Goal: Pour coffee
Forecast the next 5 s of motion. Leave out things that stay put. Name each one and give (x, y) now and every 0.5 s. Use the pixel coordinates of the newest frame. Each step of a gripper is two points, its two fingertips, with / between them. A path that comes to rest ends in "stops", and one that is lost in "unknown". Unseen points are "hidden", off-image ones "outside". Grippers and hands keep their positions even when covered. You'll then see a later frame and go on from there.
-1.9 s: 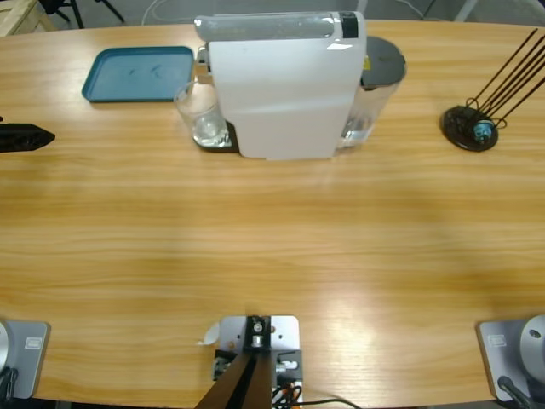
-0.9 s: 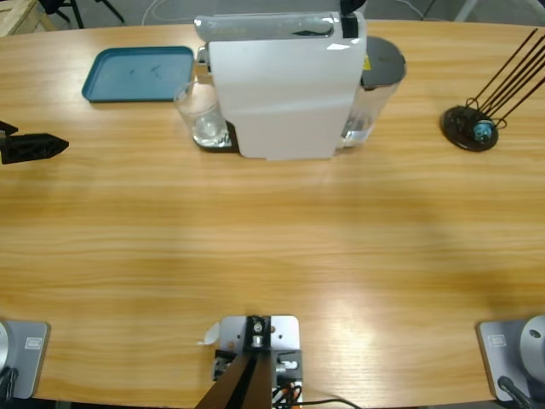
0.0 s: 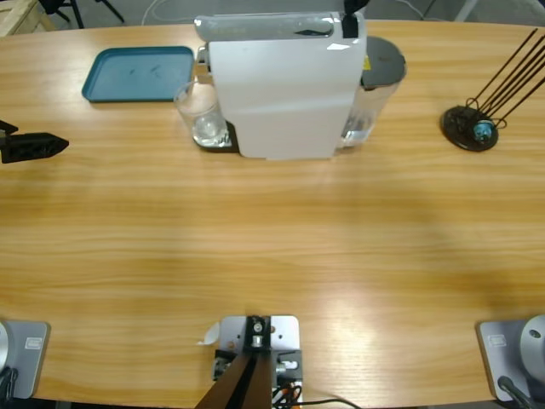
robot's right gripper: outside (359, 4)/(359, 4) (335, 8)/outside outside (453, 128)/(500, 75) (473, 204)/(511, 146) (453, 216)/(487, 160) (445, 221)/(477, 165) (445, 215)/(478, 159) stops

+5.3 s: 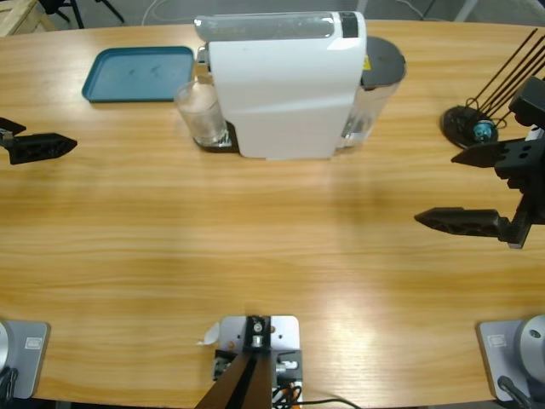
clear glass cup: (201, 113) (201, 113) (201, 113) (201, 113) (201, 113) (201, 113) (201, 113) (201, 113) (201, 111) (200, 109) (161, 91)
robot's left gripper: (0, 124)/(51, 142) (7, 127)/(55, 145) (11, 127)/(59, 145) (33, 102)/(79, 122) (118, 99)/(152, 128) (156, 93)/(187, 120) (170, 97)/(200, 123) (176, 99)/(203, 119) (183, 90)/(209, 108) (195, 101)/(201, 105) (169, 100)/(176, 105)
robot's right gripper: (441, 214)/(473, 160) (439, 214)/(472, 159) (436, 217)/(468, 163) (432, 216)/(464, 163) (427, 221)/(458, 167) (425, 221)/(456, 167) (424, 220)/(454, 166) (421, 220)/(451, 166) stops

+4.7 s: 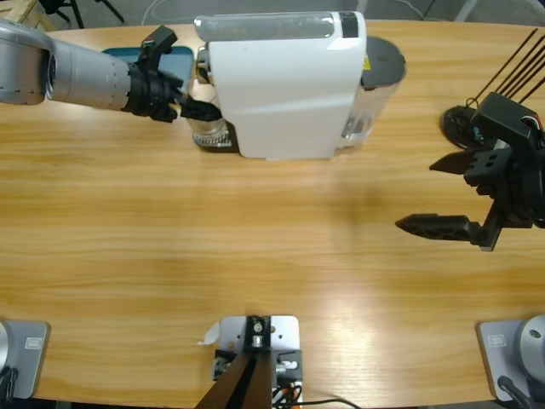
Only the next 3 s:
clear glass cup: (200, 108) (135, 79) (114, 63) (123, 62) (127, 67) stops
robot's left gripper: (194, 101)/(201, 106) (124, 72)/(132, 75) (101, 56)/(109, 56) (112, 54)/(120, 54) (103, 62)/(136, 62) (69, 45)/(105, 43) (10, 116)/(43, 144)

